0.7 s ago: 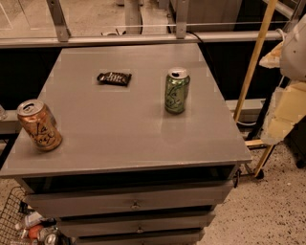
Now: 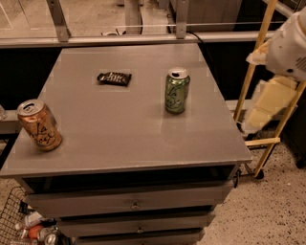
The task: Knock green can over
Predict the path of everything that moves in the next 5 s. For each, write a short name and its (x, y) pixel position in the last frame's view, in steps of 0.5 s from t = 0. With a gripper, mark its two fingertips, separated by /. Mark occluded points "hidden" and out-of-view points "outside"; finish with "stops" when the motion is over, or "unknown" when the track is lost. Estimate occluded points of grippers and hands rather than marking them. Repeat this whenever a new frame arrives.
green soda can: (177, 91) (177, 91) (177, 91) (177, 91) (177, 91) (177, 91) (176, 91) (174, 89) (171, 80) (165, 81) (161, 88)
robot gripper: (246, 129)/(248, 59) (222, 119)/(231, 60) (198, 109)/(213, 60) (179, 102)/(200, 63) (172, 101)/(194, 65) (166, 98)/(186, 66) (164, 93)/(177, 69) (161, 88)/(169, 70) (158, 86)/(162, 63) (155, 92)/(149, 67) (155, 104)/(141, 80)

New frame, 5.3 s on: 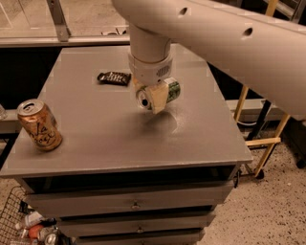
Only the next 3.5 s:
green soda can: (158, 94) (157, 97) (156, 100) (155, 100) (155, 100) (155, 101) (154, 104) (153, 104)
robot gripper: (156, 112)/(137, 91) (157, 117)/(136, 96) (156, 118)/(135, 98) (155, 119)/(135, 98) (156, 119)/(134, 98) (161, 120)/(131, 95) (172, 121)/(123, 86) (187, 112)/(142, 68)

